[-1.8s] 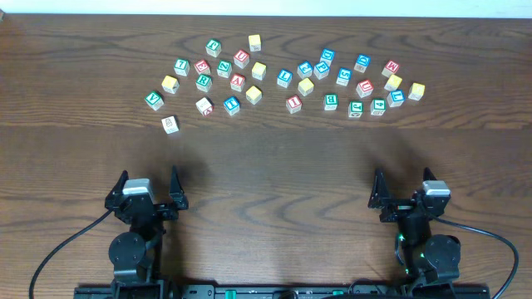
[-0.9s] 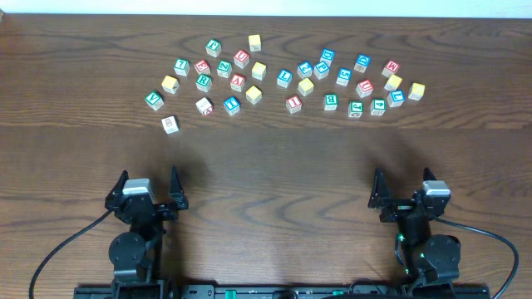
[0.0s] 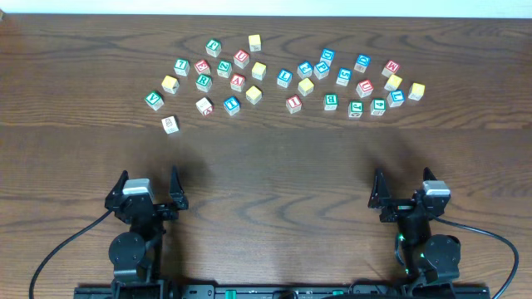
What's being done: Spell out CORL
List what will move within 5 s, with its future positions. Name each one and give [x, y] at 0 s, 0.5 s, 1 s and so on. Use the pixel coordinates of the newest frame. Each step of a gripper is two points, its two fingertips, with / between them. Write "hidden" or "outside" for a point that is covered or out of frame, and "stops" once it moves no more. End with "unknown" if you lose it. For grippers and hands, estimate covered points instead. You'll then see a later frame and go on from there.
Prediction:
robot's left gripper: [129, 173]/[173, 168] [129, 173]/[173, 168] [129, 173]/[173, 168] [129, 173]/[173, 168] [129, 173]/[173, 168] [128, 173]/[173, 168] [123, 168]/[169, 162] [111, 123]/[160, 118] [117, 86]/[166, 84] [126, 61]/[173, 60] [142, 53]/[186, 56]
robot's right gripper: [379, 169]/[422, 169] [379, 169]/[422, 169] [379, 169]/[422, 169] [379, 169]/[422, 169] [380, 169]/[423, 169] [384, 167]/[429, 169] [390, 162]/[439, 162] [400, 145]/[454, 145] [394, 102]/[448, 101] [378, 67]/[427, 63] [374, 67]/[416, 67]

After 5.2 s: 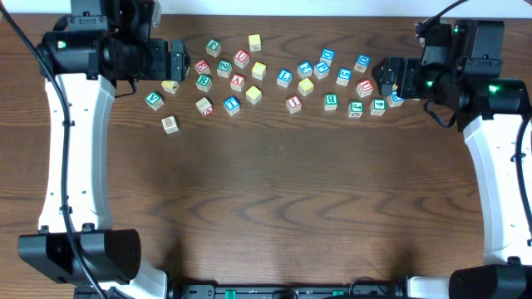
yellow C block: [258, 71] [258, 71] [258, 71] [258, 71] hidden hidden hidden hidden [226, 84] [235, 126] [253, 151]
robot's left gripper: [144, 59]/[187, 61] [189, 35]/[230, 44] [234, 49]/[264, 59] [247, 46]/[271, 55] [250, 60]/[269, 66] [253, 64]/[266, 68] [255, 66]/[264, 69] [248, 47]/[257, 50] [221, 66]/[233, 66] [228, 122]/[239, 123] [251, 150]/[261, 152]
robot's right gripper: [374, 71]/[415, 72] [373, 77]/[415, 79] [372, 86]/[413, 88] [372, 89]/[413, 92] [374, 90]/[411, 92] [374, 90]/[412, 92] [374, 90]/[412, 93] [373, 89]/[413, 91] [373, 88]/[414, 90] [375, 87]/[417, 89] [376, 86]/[418, 89]

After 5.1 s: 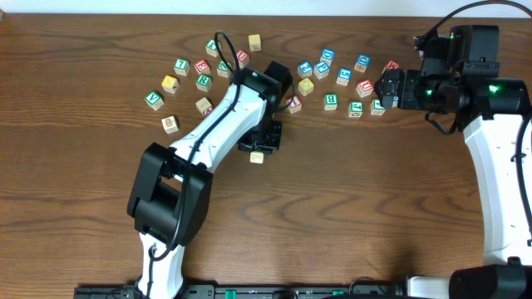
robot's left gripper: [253, 150]/[264, 151] [256, 146]/[266, 147] [255, 145]/[267, 145] [253, 145]/[269, 145] [231, 102]/[253, 102] [159, 80]/[184, 74] [154, 82]/[179, 77] stops
robot's right gripper: [376, 86]/[418, 89] [376, 86]/[418, 89] [376, 86]/[418, 89] [376, 86]/[418, 88] [377, 83]/[419, 85] [357, 74]/[398, 76] [334, 44]/[365, 50] [304, 59]/[322, 67] [303, 72]/[319, 80] [303, 78]/[318, 85] [301, 80]/[315, 87]

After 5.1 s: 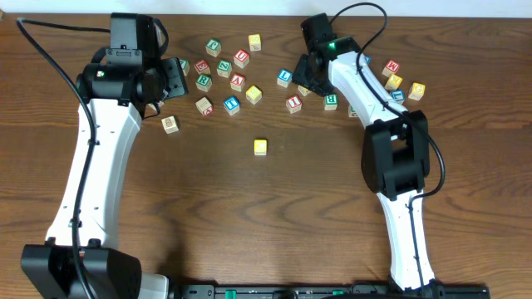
yellow O block: [306, 86] [306, 87] [309, 91] [306, 96] [295, 105] [287, 126] [279, 143] [277, 147] [278, 148] stops
robot's right gripper: [300, 79]/[315, 86] [302, 83]/[314, 88] [305, 90]/[315, 91] [310, 85]/[317, 85] [289, 105]/[296, 104] [275, 135]/[282, 134] [275, 143]/[282, 142] [273, 145]/[280, 145] [271, 147]/[283, 146] [273, 135]/[287, 134] [284, 97]/[301, 97]

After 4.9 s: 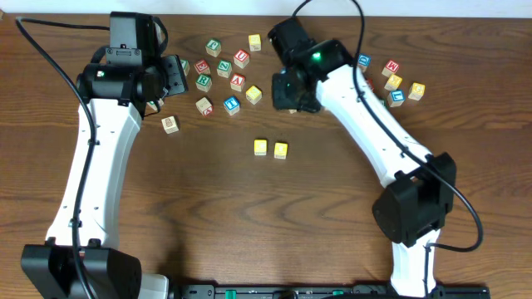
robot's left gripper: [154, 79]/[179, 74] [154, 79]/[179, 74] [154, 79]/[179, 74] [157, 67]/[181, 62] [174, 50]/[201, 49] [192, 69]/[216, 68] [197, 77]/[217, 77] [196, 70]/[216, 70] [198, 77]/[214, 77] [200, 81]/[211, 81] [199, 77]/[210, 77]
robot's right gripper: [281, 100]/[298, 100] [323, 80]/[341, 82] [347, 73]/[366, 77] [345, 73]/[366, 78] [344, 82]/[370, 87] [346, 90]/[372, 94] stops

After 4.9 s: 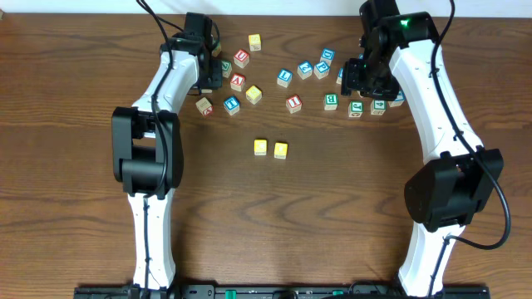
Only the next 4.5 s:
green R block: [206, 86] [209, 73] [275, 107] [298, 139] [296, 143] [295, 146] stops
robot's left gripper: [200, 80]/[211, 80] [207, 68]/[219, 68] [272, 101]/[284, 103] [293, 132]/[305, 134] [291, 142]/[302, 143] [290, 140]/[307, 141] [268, 95]/[287, 96] [143, 71]/[163, 64] [103, 79]/[124, 69] [102, 80]/[124, 69]
robot's right gripper: [346, 93]/[373, 97] [345, 83]/[374, 88] [389, 73]/[417, 82] [402, 76]/[430, 87] [402, 77]/[430, 88] [402, 77]/[430, 88] [375, 63]/[401, 72] [283, 48]/[307, 52] [271, 59]/[295, 63] [273, 69]/[293, 73]

